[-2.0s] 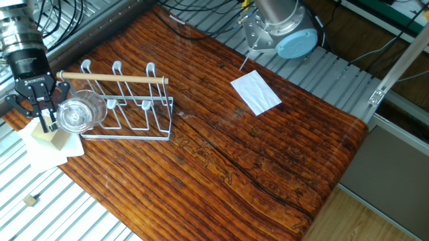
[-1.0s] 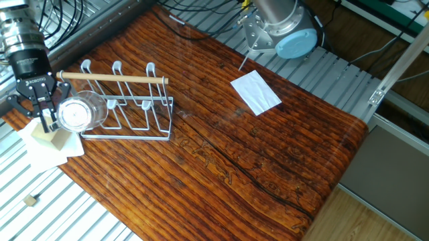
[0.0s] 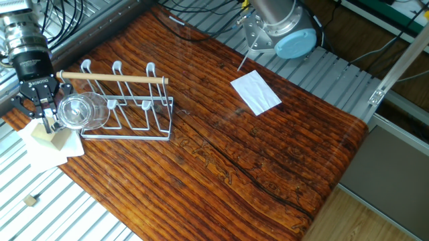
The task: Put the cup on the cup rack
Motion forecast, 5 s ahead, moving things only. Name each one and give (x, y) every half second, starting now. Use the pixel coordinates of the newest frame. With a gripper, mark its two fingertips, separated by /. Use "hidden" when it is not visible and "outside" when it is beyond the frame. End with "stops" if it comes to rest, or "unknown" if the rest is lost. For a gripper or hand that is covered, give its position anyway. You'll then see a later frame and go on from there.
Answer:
clear glass mug: (83, 112) (84, 112) (85, 112) (85, 112) (86, 113) (86, 113) (87, 112) (88, 112) (90, 112) (92, 111) (95, 112)
white wire cup rack with wooden handle: (123, 103) (123, 103) (123, 103) (123, 102) (124, 102) (124, 102) (125, 102) (126, 102) (129, 102) stops
gripper: (54, 131)/(54, 131) (55, 131)/(55, 131) (57, 131)/(57, 131) (59, 132)/(59, 132) (61, 133)/(61, 133) (64, 133)/(64, 133) (66, 133)/(65, 133) (69, 132)/(64, 134) (68, 132)/(65, 133) (71, 129)/(64, 132) (73, 127)/(61, 132)

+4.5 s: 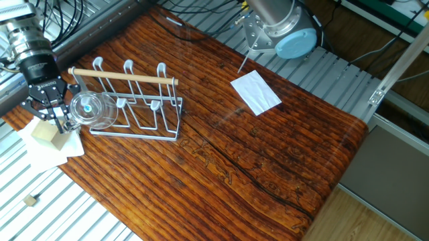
clear glass mug: (92, 111) (95, 112) (97, 112) (98, 111) (101, 108) (103, 106) (105, 104) (105, 103) (105, 101) (104, 101) (102, 103)
gripper: (70, 130)/(64, 132) (72, 128)/(62, 132) (76, 126)/(60, 132) (80, 125)/(65, 131) (84, 122)/(70, 129) (88, 121)/(74, 129) (92, 120)/(78, 128) (95, 118)/(82, 126) (99, 114)/(86, 123) (98, 112)/(87, 120) (93, 107)/(82, 115)

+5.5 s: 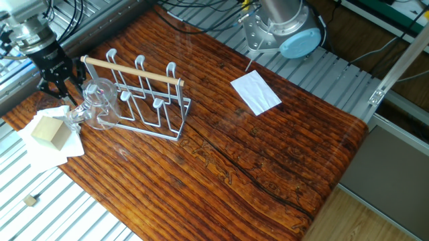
gripper: (87, 100)/(77, 107) (81, 89)/(74, 95) (77, 77)/(70, 81) (75, 73)/(70, 75) (67, 71)/(66, 71) (58, 79)/(58, 79) (55, 84)/(55, 84) (61, 85)/(60, 85) (65, 74)/(64, 74) (73, 57)/(72, 57) (80, 49)/(80, 49)

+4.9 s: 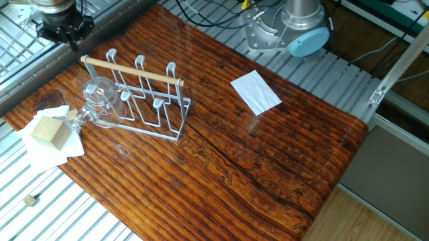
gripper: (77, 51)/(77, 51) (84, 47)/(84, 47) (84, 49)/(83, 50) (79, 56)/(79, 56) (75, 62)/(75, 62) (83, 58)/(82, 58) (86, 58)/(86, 58) (86, 66)/(85, 66) (83, 70)/(82, 70) (82, 70)/(82, 70) (82, 48)/(82, 48)

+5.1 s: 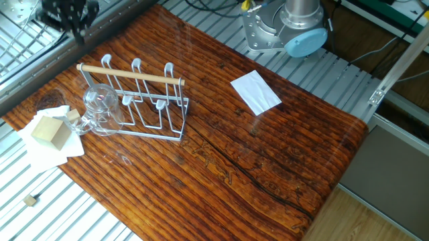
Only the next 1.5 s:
gripper: (82, 45)/(82, 45) (89, 36)/(89, 36) (103, 48)/(102, 48) (115, 73)/(115, 73)

